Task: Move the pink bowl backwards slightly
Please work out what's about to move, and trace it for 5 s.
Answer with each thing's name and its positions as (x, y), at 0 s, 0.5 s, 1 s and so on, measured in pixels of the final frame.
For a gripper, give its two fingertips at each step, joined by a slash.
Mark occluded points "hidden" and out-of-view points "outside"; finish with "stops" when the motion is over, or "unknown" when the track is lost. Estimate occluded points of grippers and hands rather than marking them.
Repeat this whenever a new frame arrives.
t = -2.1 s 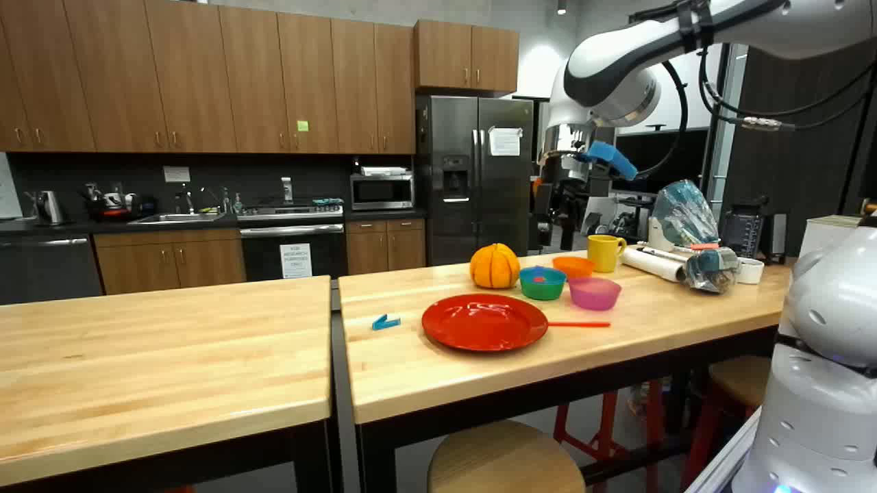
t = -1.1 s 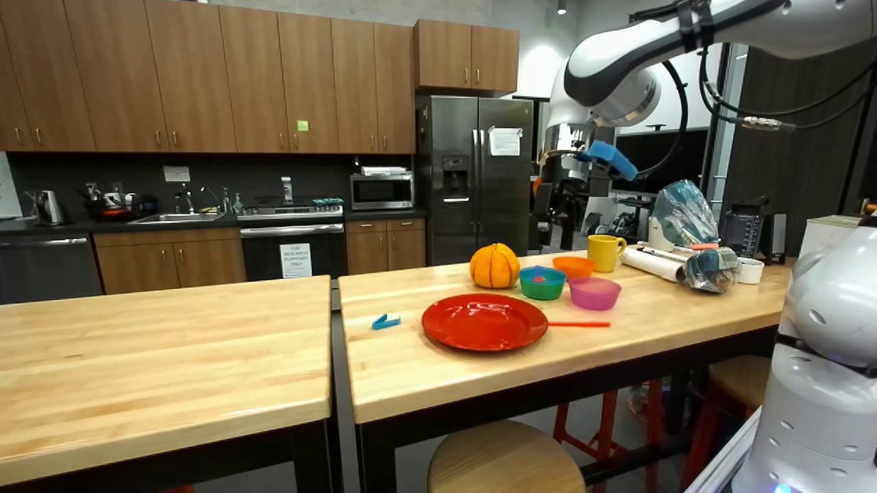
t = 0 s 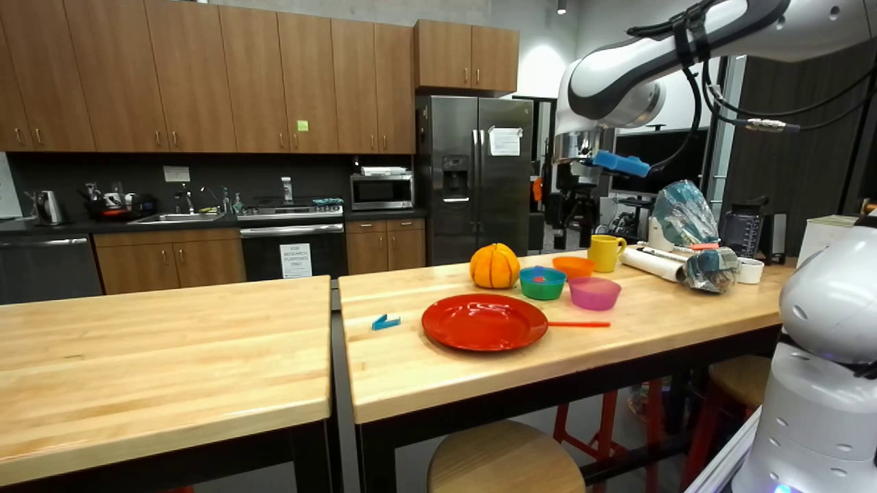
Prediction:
gripper: (584, 249)/(560, 251) (584, 249)/(560, 251) (584, 249)/(560, 251) (584, 249)/(560, 251) (584, 248)/(559, 250) (591, 261)/(566, 263) (591, 275)/(569, 278) (589, 280)/(568, 284) (586, 285)/(566, 289) (584, 293)/(567, 297) (577, 297)/(573, 298)

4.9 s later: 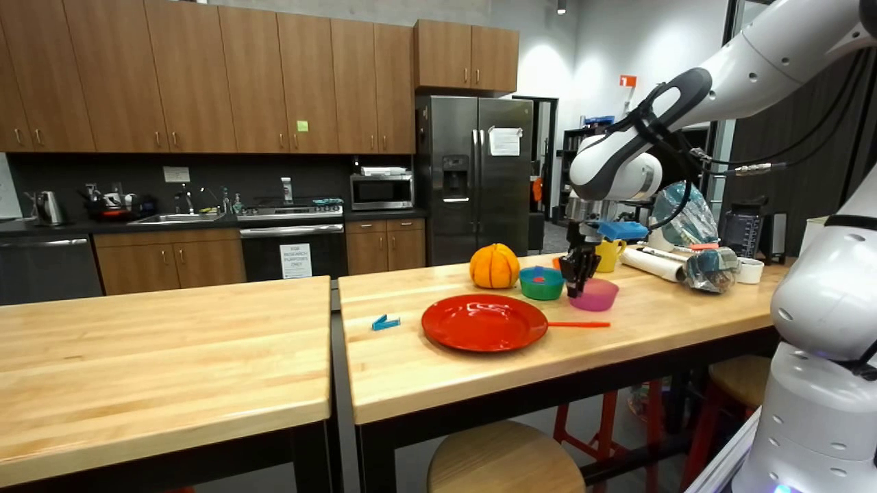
gripper: (578, 297)/(572, 298) (575, 293)/(574, 294) (580, 286)/(578, 286) (583, 274)/(581, 274) (582, 263)/(580, 262) (583, 265)/(573, 263) (592, 274)/(564, 267) (602, 278)/(566, 270) (604, 282)/(567, 274) stops

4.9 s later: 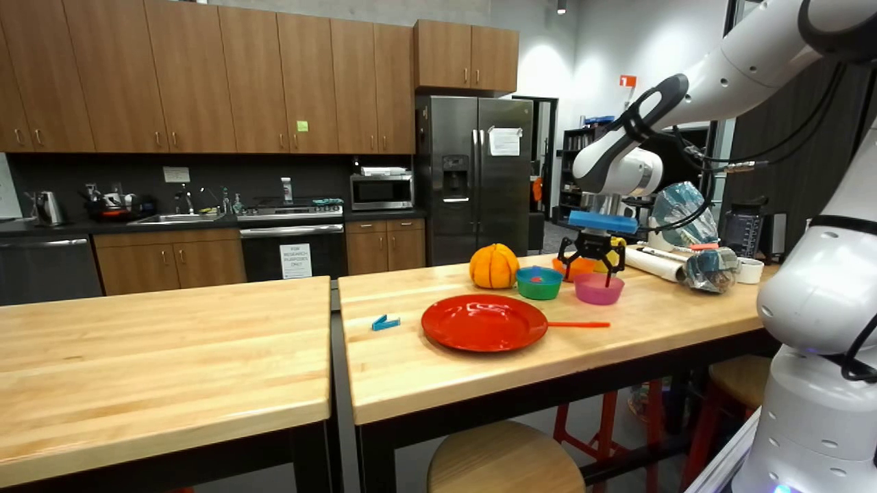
pink bowl: (599, 289) (599, 289) (610, 293) (608, 289) (619, 283) (622, 264) (623, 260) (622, 263) (621, 268) stops
gripper: (605, 287)/(569, 280) (598, 293)/(573, 288) (587, 292)/(582, 292) (585, 285)/(582, 285) (597, 277)/(595, 277) (602, 259)/(600, 259) (603, 252)/(601, 252) (601, 261)/(600, 260) (601, 264)/(600, 263) (609, 266)/(592, 265) (612, 257)/(579, 255)

